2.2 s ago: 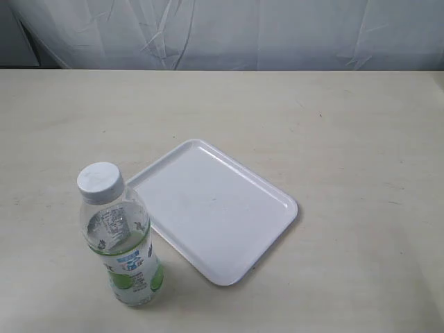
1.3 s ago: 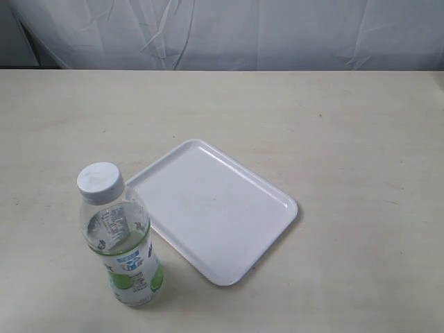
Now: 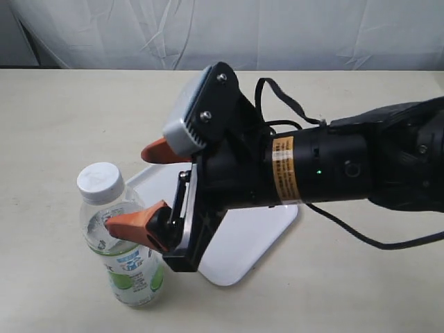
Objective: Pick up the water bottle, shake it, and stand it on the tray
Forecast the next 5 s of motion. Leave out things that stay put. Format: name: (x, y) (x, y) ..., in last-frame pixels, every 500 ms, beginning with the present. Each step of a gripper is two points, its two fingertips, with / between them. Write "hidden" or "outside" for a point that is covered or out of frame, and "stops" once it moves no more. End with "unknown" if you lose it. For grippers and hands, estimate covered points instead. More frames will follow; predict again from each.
clear water bottle with white cap: (121, 236) (121, 236) (121, 235) (139, 172) (168, 69) (174, 49) (180, 28) (205, 118) (225, 111) (246, 105) (226, 113)
robot's right gripper: (110, 226)/(147, 156) (93, 230)/(130, 164) (79, 255)/(115, 187) (85, 240)/(117, 190) (156, 79)/(209, 46) (148, 22)/outside outside (149, 43)/(208, 5) (127, 153)/(179, 114) (155, 129)/(205, 101) (155, 109)/(207, 85)

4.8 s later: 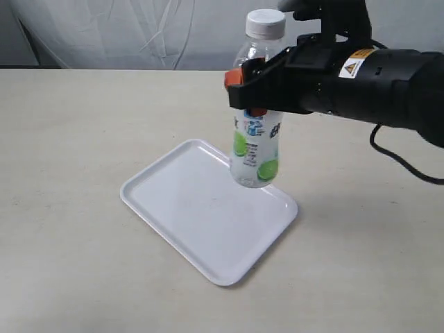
clear water bottle with white cap: (258, 101) (200, 116) (223, 95) (220, 143) (217, 154) stops
robot's right gripper: (221, 84)/(269, 71) (198, 99)/(246, 78) (190, 74)/(240, 53) (193, 129)/(236, 110) (185, 145)/(236, 123) (183, 104)/(242, 76) (237, 16)/(244, 12) (385, 61)/(385, 61) (423, 84)/(423, 84) outside outside

